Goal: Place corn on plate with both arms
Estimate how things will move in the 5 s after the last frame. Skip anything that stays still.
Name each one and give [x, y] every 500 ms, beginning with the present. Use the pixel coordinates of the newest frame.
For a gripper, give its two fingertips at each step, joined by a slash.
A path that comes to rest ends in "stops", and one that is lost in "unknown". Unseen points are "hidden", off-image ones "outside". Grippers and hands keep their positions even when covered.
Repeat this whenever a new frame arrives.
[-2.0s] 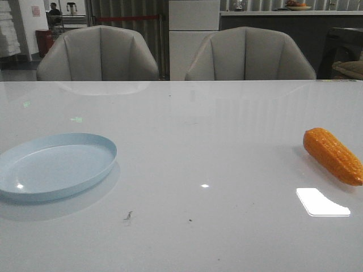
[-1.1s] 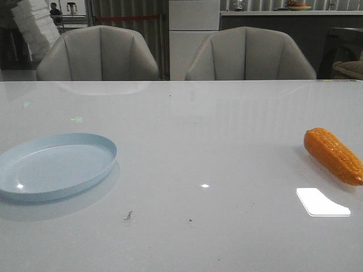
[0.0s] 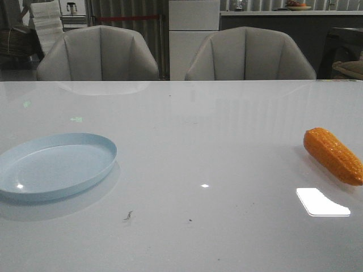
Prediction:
light blue plate: [55, 167] [55, 167] [55, 167] [55, 167] [55, 167] [55, 167] [56, 167] [74, 139] [150, 108] [176, 148] [178, 163]
robot's left gripper: outside outside outside outside outside/[18, 142] outside/[21, 168] [3, 169]/[12, 168] [15, 134]/[22, 133] [102, 92]/[108, 90] [130, 140]/[136, 139] [119, 157]/[146, 153]

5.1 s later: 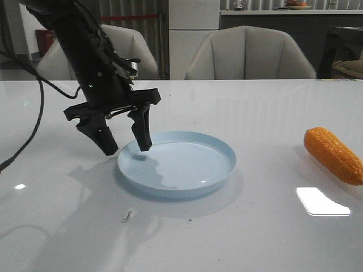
orange corn cob: [333, 156] [333, 156] [333, 156] [333, 156] [333, 156] [334, 156] [339, 155] [339, 155] [282, 134] [213, 108] [193, 130]
robot's left gripper: [119, 158]/[146, 154] [120, 121]/[146, 119] outside outside stops
robot's right gripper: outside outside outside outside outside [335, 108]/outside [321, 156]/[355, 155] [318, 160]/[348, 160] [292, 109]/[319, 108] [187, 92]/[214, 89] [173, 158]/[199, 152]

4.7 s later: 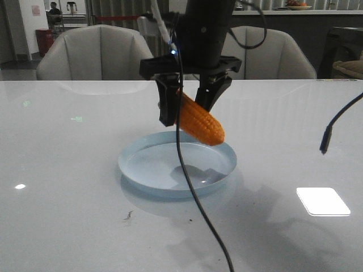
orange corn cob: [193, 118] [193, 138] [193, 153] stops
robot's right gripper: [170, 123]/[196, 119] [167, 158]/[196, 152] [165, 142]/[194, 136] outside outside stops

